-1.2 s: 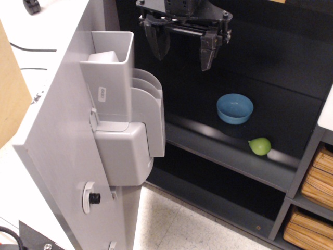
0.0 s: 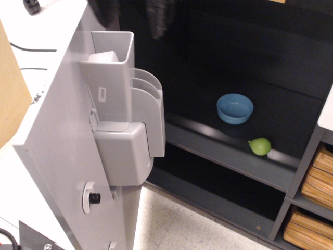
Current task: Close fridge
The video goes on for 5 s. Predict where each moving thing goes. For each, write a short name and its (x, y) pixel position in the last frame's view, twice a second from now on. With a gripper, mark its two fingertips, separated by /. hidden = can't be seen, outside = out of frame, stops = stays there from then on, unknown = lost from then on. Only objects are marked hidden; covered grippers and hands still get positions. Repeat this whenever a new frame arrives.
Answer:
gray fridge door: (91, 140) (91, 140) (98, 141) (141, 139) (189, 131) (201, 124) (204, 120) (208, 115) (210, 110) (211, 104) (212, 102)
black robot gripper: (108, 28)/(157, 39) (61, 49)/(117, 58) (52, 75)/(112, 82) (105, 67)/(165, 71) (160, 48)/(220, 48) (134, 74)/(188, 82) (137, 101)/(183, 112) (155, 121)/(196, 133) (173, 129)/(211, 142) (189, 122)/(226, 133) (192, 117)/(229, 128)

